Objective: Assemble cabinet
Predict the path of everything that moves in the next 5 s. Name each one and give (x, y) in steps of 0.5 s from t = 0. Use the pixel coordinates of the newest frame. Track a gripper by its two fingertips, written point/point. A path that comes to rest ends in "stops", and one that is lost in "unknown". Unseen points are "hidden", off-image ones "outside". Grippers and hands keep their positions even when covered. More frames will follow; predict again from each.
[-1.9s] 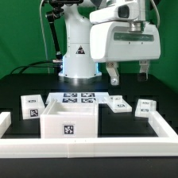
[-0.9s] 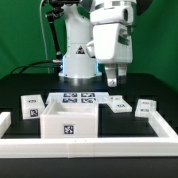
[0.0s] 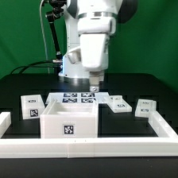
white cabinet body: (70, 120) (70, 120) (70, 120) (70, 120) (70, 120) (70, 118) (69, 117) (70, 116) (84, 119) (90, 120) (112, 121)
gripper: (95, 92)/(99, 89) (93, 93)/(97, 90) (80, 101)/(85, 95) (80, 103)/(85, 97) (84, 113)/(88, 104) (84, 113)/(88, 107) (86, 110)/(86, 110) (86, 110)/(86, 110) (96, 111)/(96, 111) (101, 112)/(101, 111) (118, 113)/(118, 113)

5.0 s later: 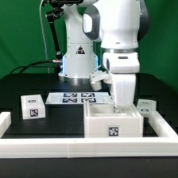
white cabinet body: (112, 121) (132, 123) stops
white cabinet door with handle: (145, 108) (145, 108) (145, 108) (145, 108) (145, 108) (145, 108) (146, 108) (146, 108) (146, 108) (144, 106) (139, 103)
gripper: (118, 113)/(118, 113) (136, 116)/(136, 115) (136, 117)/(136, 116) (132, 108)/(130, 102) (128, 90)/(130, 85) (143, 95)/(146, 89) (145, 100)/(147, 93) (145, 108)/(147, 100) (146, 106)/(148, 102) (147, 105)/(147, 104) (142, 97)/(142, 96)

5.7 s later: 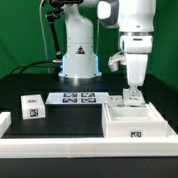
white cabinet door with handle: (133, 97) (136, 97) (135, 97) (134, 97) (134, 98) (135, 98) (135, 99) (136, 100) (137, 101) (137, 102) (138, 104)
gripper: (134, 93)/(133, 93) (136, 93)/(136, 92) (135, 93)/(135, 92) (135, 93)/(134, 93) (135, 94)/(135, 93) (135, 95)/(135, 94) (136, 94)/(135, 93) (137, 96)/(137, 95) (137, 97)/(137, 96) (138, 98)/(137, 97) (139, 100)/(138, 99)

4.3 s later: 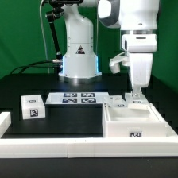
white cabinet door with handle: (137, 101) (138, 104) (138, 105) (141, 109) (141, 112) (141, 113) stops
gripper: (137, 97)/(136, 96) (139, 100)/(138, 99) (139, 100)/(138, 100) (141, 106)/(141, 105) (142, 109)/(142, 108) (141, 108)/(140, 103) (135, 89)/(133, 81) (133, 89)/(130, 81) (131, 87)/(123, 80) (123, 91)/(116, 84) (122, 92)/(115, 85)

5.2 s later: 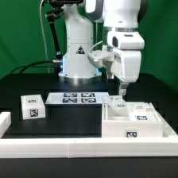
white cabinet door with handle: (118, 104) (118, 104) (118, 104) (118, 104) (117, 103) (116, 102) (115, 99) (110, 92) (110, 92) (110, 92) (113, 92)
gripper: (121, 93)/(112, 85) (118, 94)/(109, 85) (117, 96)/(108, 87) (119, 104)/(110, 93) (116, 102)/(112, 96) (114, 99)/(114, 98) (112, 96)/(112, 95) (108, 88)/(108, 87) (109, 88)/(109, 87) (109, 88)/(109, 87) (111, 89)/(111, 88)

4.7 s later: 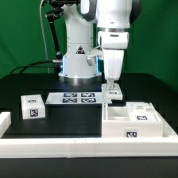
white cabinet door with handle: (112, 92) (113, 93) (113, 95) (113, 96) (113, 97) (113, 98) (113, 99) (113, 100) (113, 101) (113, 102) (114, 103)
gripper: (110, 88)/(110, 87) (112, 89)/(112, 88) (110, 91)/(110, 90) (110, 91)/(110, 91) (112, 92)/(111, 91) (111, 95)/(111, 94) (111, 95)/(111, 94) (110, 96)/(110, 95) (109, 96)/(109, 95) (111, 98)/(110, 98) (111, 99)/(110, 98)

